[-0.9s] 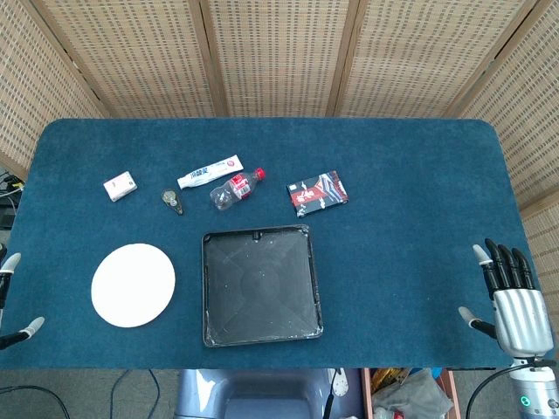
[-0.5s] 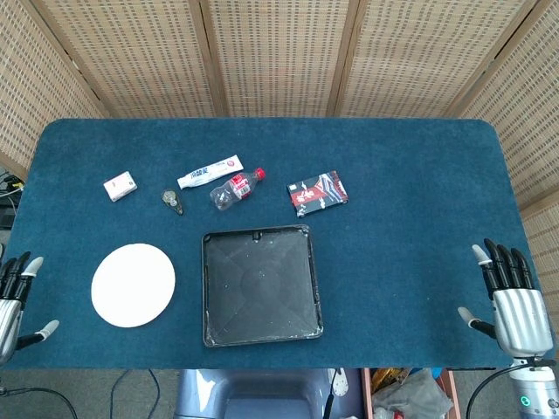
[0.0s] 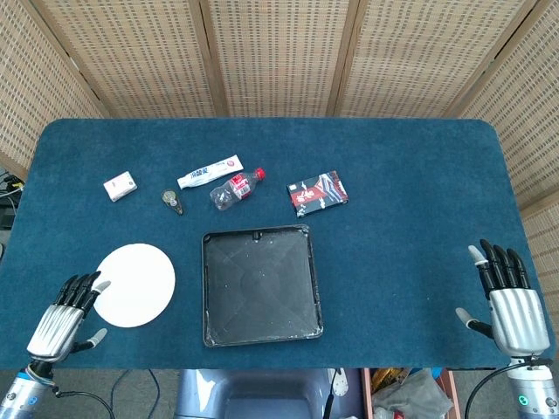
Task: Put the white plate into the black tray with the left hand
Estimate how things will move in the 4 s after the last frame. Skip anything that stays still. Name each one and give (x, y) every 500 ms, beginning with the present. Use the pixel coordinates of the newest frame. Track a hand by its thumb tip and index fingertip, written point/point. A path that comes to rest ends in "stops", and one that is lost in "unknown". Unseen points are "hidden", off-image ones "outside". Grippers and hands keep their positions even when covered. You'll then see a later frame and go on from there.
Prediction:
white round plate: (133, 285) (133, 285) (134, 285) (136, 275) (138, 259) (148, 243) (223, 249) (275, 274) (273, 276)
left robot hand: (105, 331)/(109, 283) (119, 334)/(127, 292) (122, 327)/(131, 289) (123, 314)/(131, 288) (119, 286)/(123, 277) (127, 251)/(131, 246) (199, 255)/(205, 252) (251, 275)/(257, 273) (243, 291)/(271, 255)
right robot hand: (458, 310)/(471, 247) (459, 310)/(472, 247) (459, 309)/(473, 246) (458, 310)/(472, 247) (456, 311)/(470, 248) (460, 306)/(474, 243) (470, 297)/(488, 235) (479, 293)/(500, 232) (478, 293)/(499, 231)

